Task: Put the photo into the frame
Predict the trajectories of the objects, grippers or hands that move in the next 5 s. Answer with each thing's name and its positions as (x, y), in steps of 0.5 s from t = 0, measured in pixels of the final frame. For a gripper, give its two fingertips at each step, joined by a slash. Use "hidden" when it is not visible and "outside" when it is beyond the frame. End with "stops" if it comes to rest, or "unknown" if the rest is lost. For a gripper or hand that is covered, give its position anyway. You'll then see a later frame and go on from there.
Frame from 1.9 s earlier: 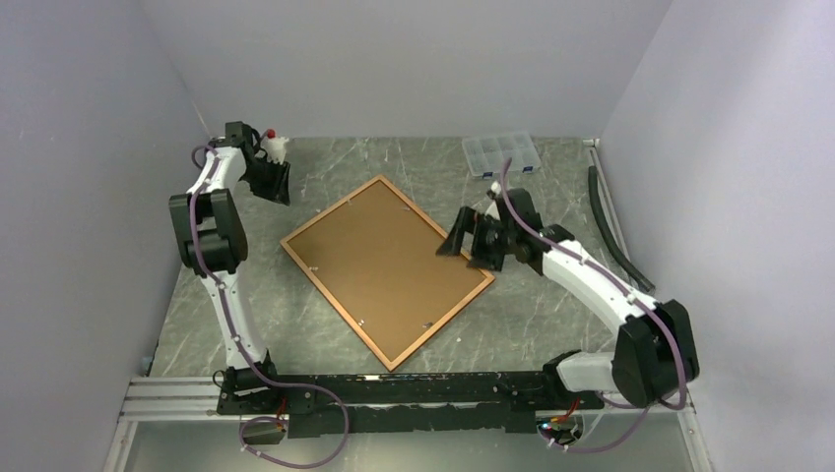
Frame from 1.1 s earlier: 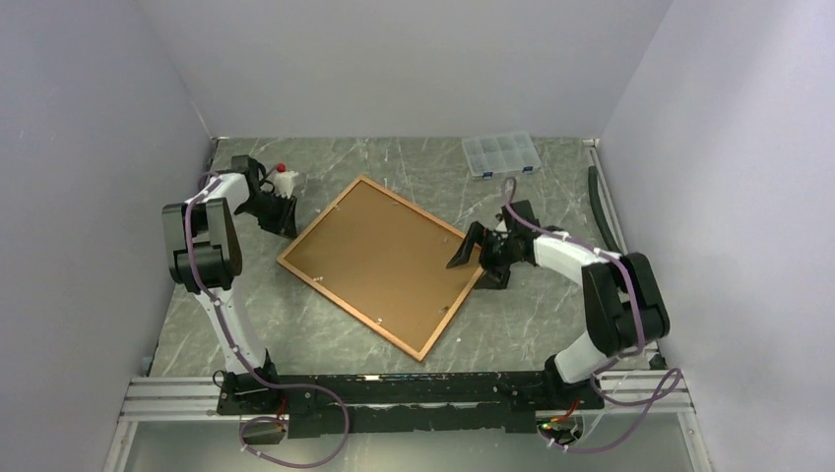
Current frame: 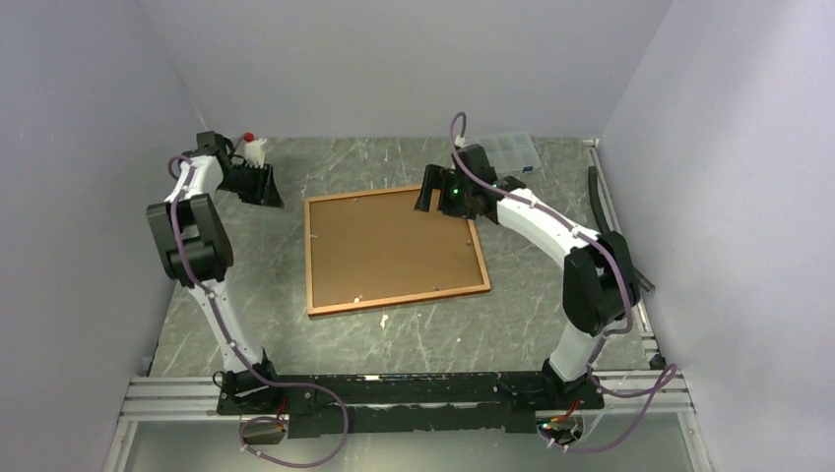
robot's left gripper: (278, 204)/(284, 205) (305, 183)/(313, 183) (309, 204)/(314, 204) (307, 242)/(311, 243) (287, 253)/(296, 253) (289, 272)/(294, 273) (290, 273)/(293, 274) (288, 268)/(292, 269) (286, 268)/(289, 269) (288, 274)/(291, 274) (289, 275)/(290, 275)
robot's right gripper: (418, 207)/(450, 213) (420, 296)/(448, 304) (421, 284)/(448, 295) (431, 258)/(458, 268) (366, 276)/(389, 273) (330, 303)/(341, 296) (328, 311)/(338, 297) (338, 304)/(348, 278) (334, 307)/(341, 280) (323, 310)/(330, 282) (324, 315)/(331, 288)

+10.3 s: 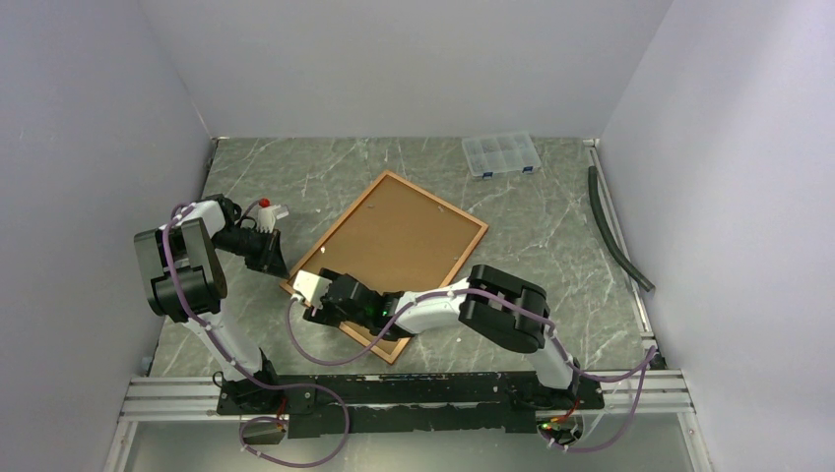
robot's left gripper: (289, 276)/(290, 276) (289, 276)/(290, 276) (289, 276)/(290, 276) (289, 275)/(289, 275) (289, 275)/(289, 275) (289, 276)/(289, 276) (289, 276)/(289, 276) (290, 277)/(290, 277) (291, 279)/(291, 279) (277, 262)/(278, 262) (275, 267)/(283, 267)

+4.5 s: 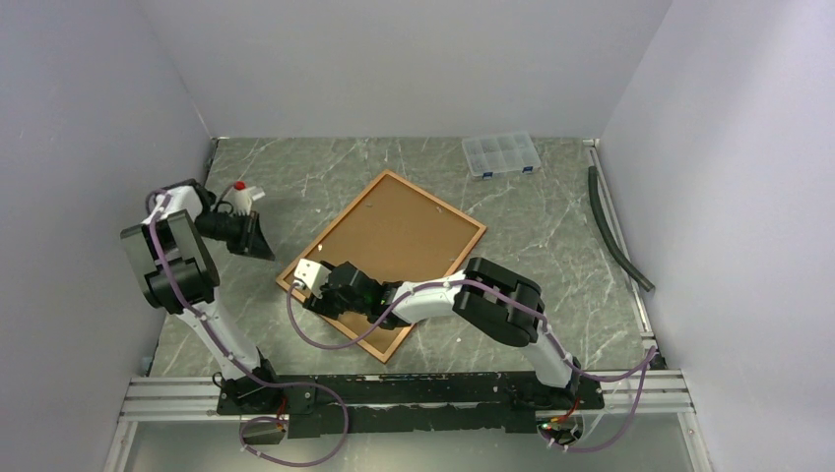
robot's left gripper: (274, 257)/(275, 257) (276, 269)/(284, 269) (285, 270)/(285, 270) (286, 271)/(286, 271) (286, 271)/(286, 271) (278, 267)/(281, 267) (282, 285)/(286, 285) stops
robot's right gripper: (316, 302)/(325, 280) (316, 302)/(325, 281) (316, 303)/(324, 282) (315, 302)/(324, 282) (310, 297)/(319, 277) (322, 280)/(331, 259) (321, 279)/(325, 261) (322, 307)/(324, 294) (314, 309)/(317, 296) stops

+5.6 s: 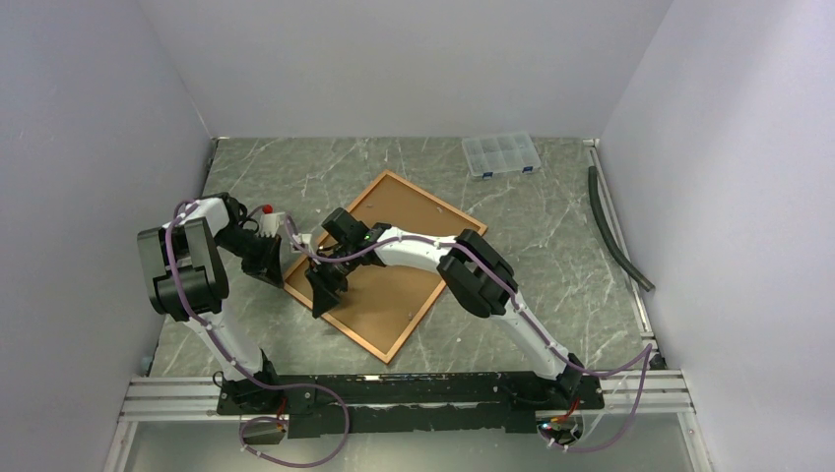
robot's left gripper: (283, 285)/(284, 285) (282, 279)/(284, 279) (286, 245)/(291, 245) (303, 257)/(304, 257) (308, 270)/(309, 270) (308, 271)/(309, 271) (309, 271)/(309, 271) (309, 271)/(309, 271) (309, 271)/(309, 271) (300, 254)/(305, 253) (330, 235)/(336, 233)
robot's right gripper: (314, 318)/(316, 306) (313, 315)/(316, 302) (325, 255)/(338, 245) (327, 258)/(342, 252) (322, 259)/(336, 254) (317, 263)/(330, 259) (314, 263)/(327, 260) (314, 263)/(326, 260) (313, 263)/(325, 260) (336, 241)/(351, 238) (367, 213)/(383, 213)

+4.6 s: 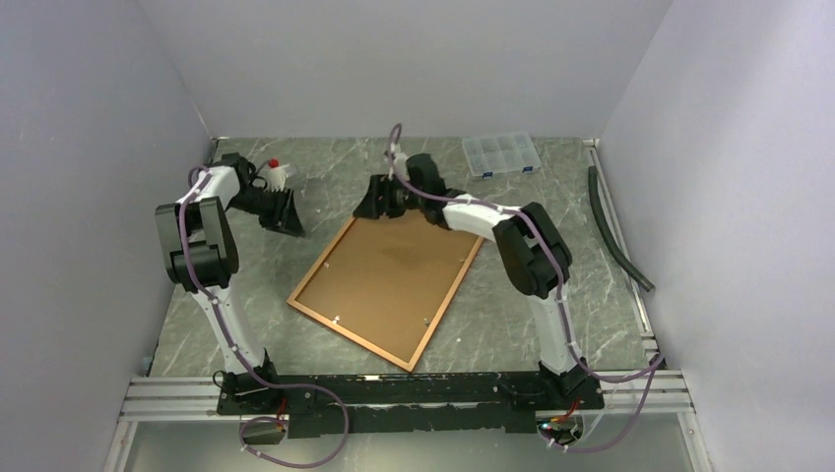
robot's left gripper: (301, 234)/(306, 234) (332, 231)/(338, 230) (337, 239)/(340, 238) (337, 240)/(340, 240) (338, 241)/(340, 240) (337, 241)/(340, 240) (316, 245)/(320, 244) (310, 258)/(314, 259) (312, 273)/(315, 274) (310, 277)/(313, 279) (308, 282)/(310, 284)
robot's right gripper: (353, 215)/(369, 213) (365, 220)/(380, 221) (358, 215)/(372, 216) (356, 212)/(370, 213) (353, 211)/(367, 213) (351, 211)/(365, 213) (385, 209)/(405, 211) (446, 248)/(473, 255) (421, 214)/(445, 222) (461, 231)/(486, 240) (440, 222)/(464, 231)

